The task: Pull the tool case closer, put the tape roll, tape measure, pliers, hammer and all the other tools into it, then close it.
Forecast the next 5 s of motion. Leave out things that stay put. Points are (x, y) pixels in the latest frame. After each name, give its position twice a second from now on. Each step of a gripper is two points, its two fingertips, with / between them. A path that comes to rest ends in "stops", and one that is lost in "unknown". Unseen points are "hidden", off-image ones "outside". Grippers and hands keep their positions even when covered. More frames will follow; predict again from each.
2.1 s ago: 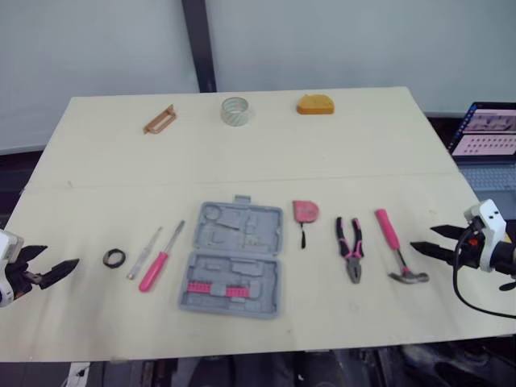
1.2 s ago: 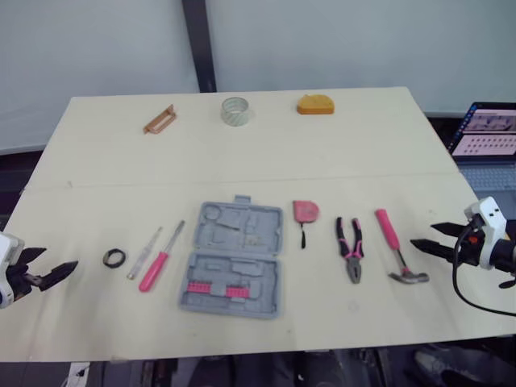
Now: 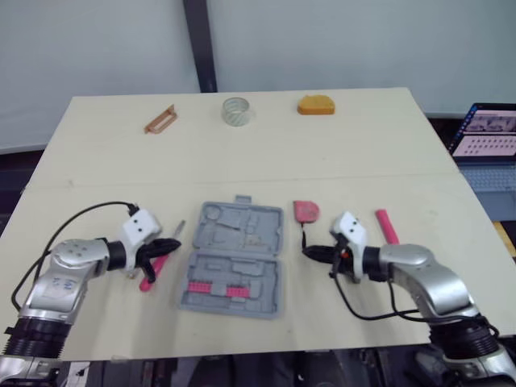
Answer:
grey tool case: (234, 259) (234, 259) (235, 258) (240, 266) (246, 296) (247, 305) (246, 311) stops
black tape roll: hidden hidden hidden hidden (115, 258) (115, 258) (115, 258) (118, 255) (121, 253) stops
clear tester screwdriver: (143, 255) (143, 255) (143, 255) hidden (143, 255) (143, 255) (143, 255) (147, 253) (150, 251) stops
left gripper: (177, 240)/(181, 244) (190, 246)/(194, 249) (198, 244)/(202, 248) (199, 256)/(204, 259) (199, 289)/(204, 292) (196, 300)/(201, 303) (196, 302)/(200, 306) (198, 302)/(203, 305) (200, 301)/(205, 305) (194, 297)/(202, 302) (158, 278)/(173, 290)
right gripper: (306, 248)/(302, 252) (291, 252)/(287, 256) (286, 256)/(282, 260) (284, 260)/(279, 262) (289, 282)/(285, 285) (291, 290)/(286, 293) (292, 298)/(287, 302) (293, 299)/(288, 303) (294, 301)/(289, 304) (302, 297)/(296, 302) (335, 275)/(326, 284)

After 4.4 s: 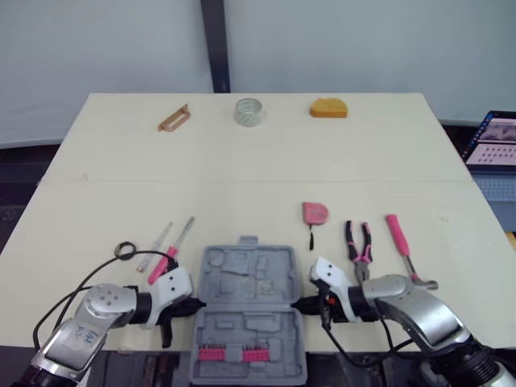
black tape roll: (124, 251) (124, 251) (124, 251) (122, 252) (117, 256) (115, 257) stops
pink tape measure: (314, 214) (314, 214) (314, 214) (313, 213) (308, 212) (306, 212) stops
clear tester screwdriver: (153, 249) (153, 249) (153, 249) (151, 250) (146, 253) (144, 254) stops
left gripper: (202, 301)/(207, 305) (165, 282)/(179, 292) (129, 264)/(151, 280) (82, 256)/(101, 269) (39, 264)/(43, 263) (74, 261)/(79, 262) (110, 258)/(115, 262) (116, 259)/(122, 265) (116, 258)/(125, 269) (115, 257)/(124, 268) (114, 256)/(121, 264)
right gripper: (295, 302)/(290, 306) (328, 280)/(320, 288) (361, 257)/(350, 270) (409, 240)/(391, 251) (448, 232)/(422, 239) (360, 230)/(345, 252) (272, 228)/(268, 266) (256, 229)/(252, 268) stops

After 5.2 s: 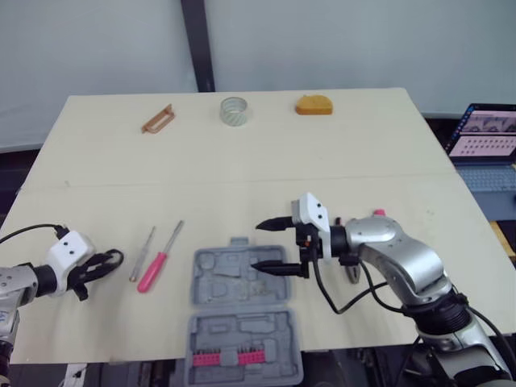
black tape roll: (112, 259) (111, 259) (111, 260) (118, 255) (160, 244) (203, 261) (205, 259) (207, 258) (208, 255) stops
left gripper: (114, 256)/(120, 263) (114, 257)/(119, 262) (115, 258)/(119, 262) (122, 255)/(126, 258) (164, 245)/(168, 250) (205, 262)/(209, 268) (207, 260)/(211, 266) (210, 258)/(214, 264) (211, 247)/(215, 262) (213, 230)/(215, 260) (214, 237)/(217, 253)
right gripper: (256, 227)/(250, 265) (256, 227)/(250, 265) (256, 227)/(251, 265) (259, 227)/(254, 265) (272, 223)/(268, 264) (281, 229)/(275, 269) stops

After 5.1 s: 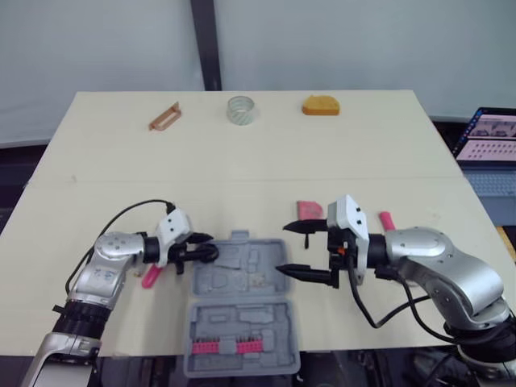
pink tape measure: (309, 212) (309, 212) (308, 212) (307, 212) (307, 212) (308, 212) (309, 212) (309, 212) (309, 212) (309, 221) (309, 230)
left gripper: (214, 238)/(217, 253) (215, 245)/(218, 257) (170, 240)/(182, 255) (125, 236)/(145, 252) (92, 231)/(120, 249) (111, 223)/(137, 242) (130, 214)/(155, 236) (200, 219)/(215, 250) (247, 223)/(255, 260) (247, 230)/(253, 268) (247, 237)/(251, 276)
right gripper: (282, 228)/(275, 268) (283, 227)/(275, 266) (327, 225)/(315, 257) (371, 224)/(354, 248) (405, 223)/(384, 240) (397, 224)/(376, 238) (389, 224)/(368, 235) (340, 226)/(321, 237) (306, 225)/(289, 236) (312, 236)/(300, 243) (318, 246)/(312, 250)

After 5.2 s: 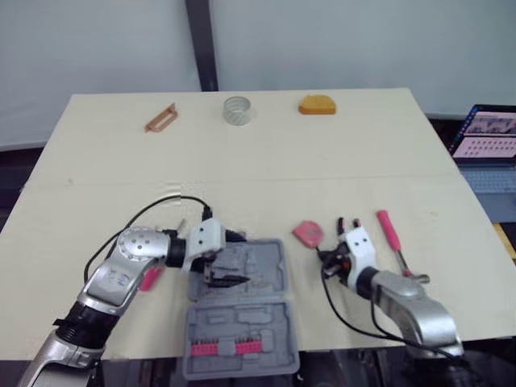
pink tape measure: (309, 234) (320, 281) (321, 296) (321, 296) (322, 296) (323, 295) (321, 287) (307, 257) (283, 250) (274, 254) (268, 253)
left gripper: (247, 239)/(251, 279) (249, 264)/(246, 304) (251, 271)/(246, 313) (256, 263)/(252, 307) (259, 259)/(255, 302) (259, 259)/(257, 302) (259, 256)/(257, 298) (248, 243)/(251, 282) (232, 243)/(240, 281) stops
right gripper: (321, 251)/(317, 253) (322, 302)/(318, 306) (318, 317)/(314, 322) (335, 290)/(329, 324) (321, 278)/(327, 316) (318, 279)/(323, 316) (317, 272)/(319, 302) (304, 244)/(304, 274) (282, 240)/(282, 263) (274, 244)/(274, 268) (268, 243)/(268, 266)

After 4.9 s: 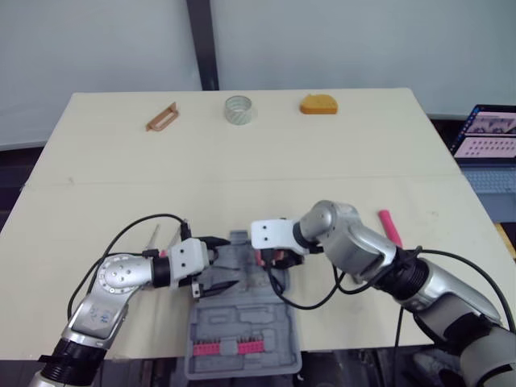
left gripper: (231, 243)/(239, 281) (229, 243)/(237, 280) (229, 243)/(237, 280) (229, 243)/(237, 280) (236, 243)/(243, 281) (237, 239)/(245, 277) (235, 237)/(244, 276) (231, 235)/(240, 274) (178, 231)/(195, 264) (96, 246)/(123, 268) (36, 266)/(71, 280)
right gripper: (268, 243)/(268, 266) (268, 244)/(268, 268) (266, 245)/(266, 269) (264, 239)/(264, 273) (263, 237)/(264, 273) (253, 239)/(252, 257) (257, 246)/(256, 263) (253, 246)/(252, 263) (313, 235)/(306, 256) (393, 236)/(377, 254) (453, 248)/(428, 258)

